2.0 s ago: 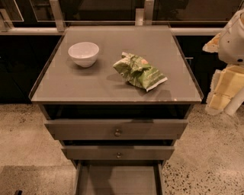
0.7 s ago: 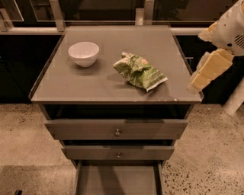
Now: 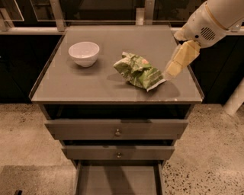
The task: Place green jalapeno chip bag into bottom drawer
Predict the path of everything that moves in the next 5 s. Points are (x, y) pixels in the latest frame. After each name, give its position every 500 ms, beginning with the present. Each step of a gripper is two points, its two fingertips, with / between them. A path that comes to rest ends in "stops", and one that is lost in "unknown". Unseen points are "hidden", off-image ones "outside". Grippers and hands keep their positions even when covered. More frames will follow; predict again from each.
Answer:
robot gripper: (165, 78)/(167, 69) (165, 77)/(166, 68) (157, 73)/(159, 65) (149, 70)/(151, 62) (141, 71)/(144, 63) (134, 75)/(138, 67) (131, 80)/(135, 70) (133, 76)/(135, 70) (136, 73)/(138, 70) (139, 72)/(140, 69) (142, 71)/(143, 68)

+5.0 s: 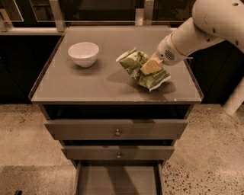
green jalapeno chip bag: (143, 70) (151, 74) (158, 78) (163, 92) (167, 105) (170, 115) (170, 118) (172, 148) (170, 174) (170, 176) (170, 177)
robot gripper: (142, 71)/(143, 68) (149, 75)/(150, 72) (157, 79)/(158, 75) (161, 93)/(162, 89) (165, 106)/(166, 102) (168, 116)/(169, 112) (167, 119)/(168, 115) (170, 147)/(171, 144) (169, 172)/(170, 169) (168, 175)/(169, 171) (170, 177)/(171, 174)

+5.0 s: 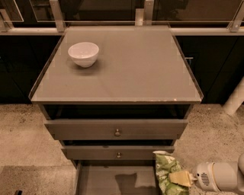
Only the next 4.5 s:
green jalapeno chip bag: (170, 177) (162, 183) (158, 186) (155, 188) (146, 189) (144, 186) (145, 183) (148, 183) (151, 184) (151, 184)
robot gripper: (170, 177)/(171, 174) (162, 184)/(163, 181) (159, 188)/(160, 185) (155, 190)/(156, 187) (146, 191)/(147, 188) (143, 189)/(144, 185) (144, 186)/(145, 183) (147, 185)/(148, 182) (150, 186)/(151, 183) (150, 187)/(151, 183)

